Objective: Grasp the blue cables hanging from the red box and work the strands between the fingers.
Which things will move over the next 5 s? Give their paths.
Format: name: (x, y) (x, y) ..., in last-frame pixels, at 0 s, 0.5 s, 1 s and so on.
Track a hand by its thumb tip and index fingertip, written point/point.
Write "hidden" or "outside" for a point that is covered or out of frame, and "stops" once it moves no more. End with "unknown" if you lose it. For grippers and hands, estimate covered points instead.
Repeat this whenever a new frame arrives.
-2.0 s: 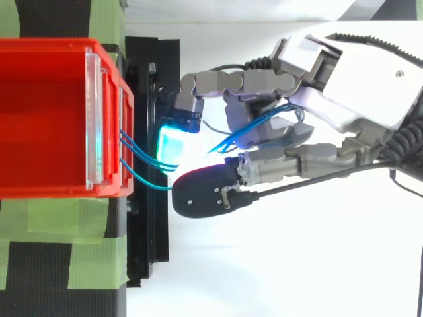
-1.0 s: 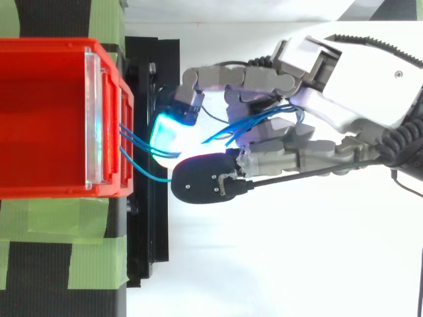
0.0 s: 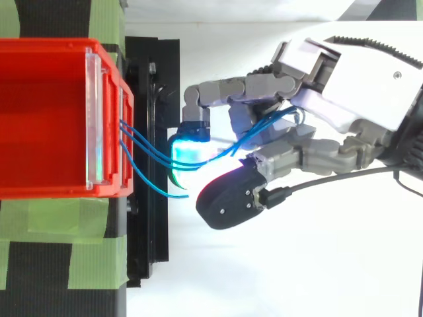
blue cable bundle: (213, 153) (215, 144) (215, 136) (215, 130) (214, 133) (215, 148) (215, 148) (214, 147) (214, 145) (212, 138) (212, 137)
five-fingered robot hand: (192, 197)/(188, 189) (191, 183)/(200, 177) (184, 176)/(196, 164) (173, 175)/(183, 153) (169, 183)/(184, 155) (164, 197)/(185, 171) (161, 188)/(178, 167) (159, 186)/(172, 167) (159, 184)/(166, 166) (159, 168)/(154, 160) (160, 164)/(157, 157)

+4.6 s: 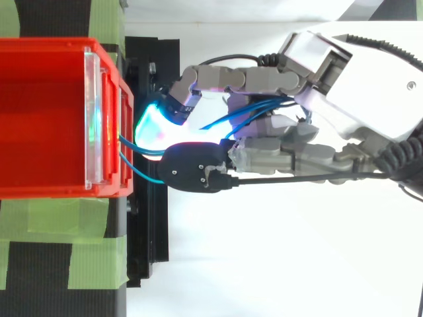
blue cable bundle: (211, 136) (212, 137) (212, 139) (213, 145) (213, 146) (213, 148) (213, 152) stops
five-fingered robot hand: (159, 164)/(151, 158) (160, 164)/(158, 156) (161, 167)/(168, 157) (163, 180)/(182, 169) (163, 183)/(181, 170) (164, 187)/(172, 175) (170, 200)/(184, 180) (174, 209)/(200, 183) (175, 201)/(190, 181) (180, 206)/(192, 182) (177, 200)/(186, 177)

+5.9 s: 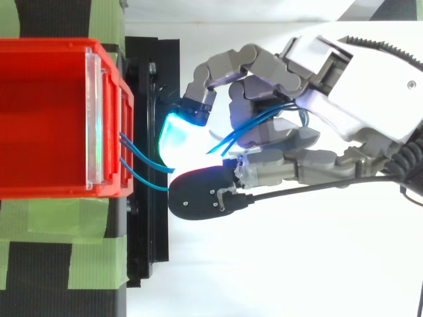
five-fingered robot hand: (170, 188)/(176, 168) (171, 188)/(174, 165) (171, 188)/(172, 161) (181, 206)/(180, 167) (185, 218)/(187, 175) (183, 217)/(189, 180) (185, 220)/(186, 177) (178, 216)/(193, 181) (177, 206)/(201, 183) (178, 196)/(209, 183) (183, 212)/(179, 161)

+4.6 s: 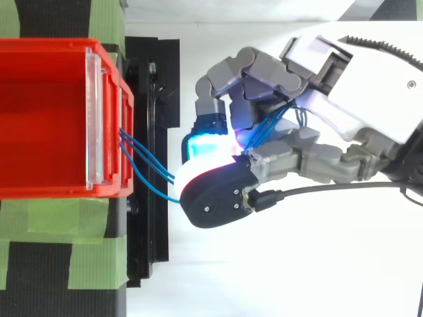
blue cable bundle: (214, 157) (213, 153) (213, 154) (214, 155) (213, 153) (212, 150) (212, 147) (212, 144) (211, 141) (210, 135) (211, 141)
five-fingered robot hand: (178, 194)/(211, 184) (184, 217)/(171, 156) (177, 209)/(200, 182) (176, 212)/(202, 184) (171, 206)/(194, 183) (167, 195)/(183, 178) (166, 191)/(173, 175) (165, 184)/(168, 168) (165, 175)/(162, 163) (161, 157)/(152, 154) (162, 170)/(160, 161)

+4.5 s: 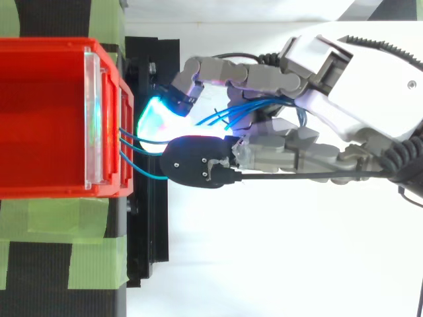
blue cable bundle: (210, 135) (211, 141) (212, 146) (213, 150) (210, 145) (212, 150) (213, 152) (211, 148) (212, 148) (213, 151) (213, 156)
five-fingered robot hand: (161, 157)/(152, 154) (162, 170)/(160, 161) (165, 185)/(170, 167) (170, 196)/(178, 171) (166, 183)/(159, 169) (174, 199)/(174, 174) (174, 201)/(176, 177) (168, 190)/(163, 169) (174, 202)/(164, 169) (176, 210)/(174, 173) (176, 212)/(189, 182)

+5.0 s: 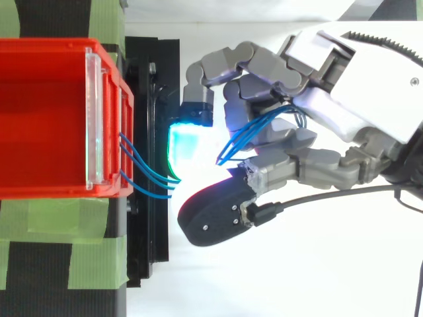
five-fingered robot hand: (176, 212)/(189, 182) (179, 208)/(189, 184) (179, 207)/(189, 187) (176, 226)/(166, 157) (176, 240)/(144, 129) (169, 222)/(172, 180) (168, 217)/(176, 184) (168, 224)/(173, 183) (163, 226)/(177, 189) (159, 220)/(176, 186) (168, 228)/(182, 195)

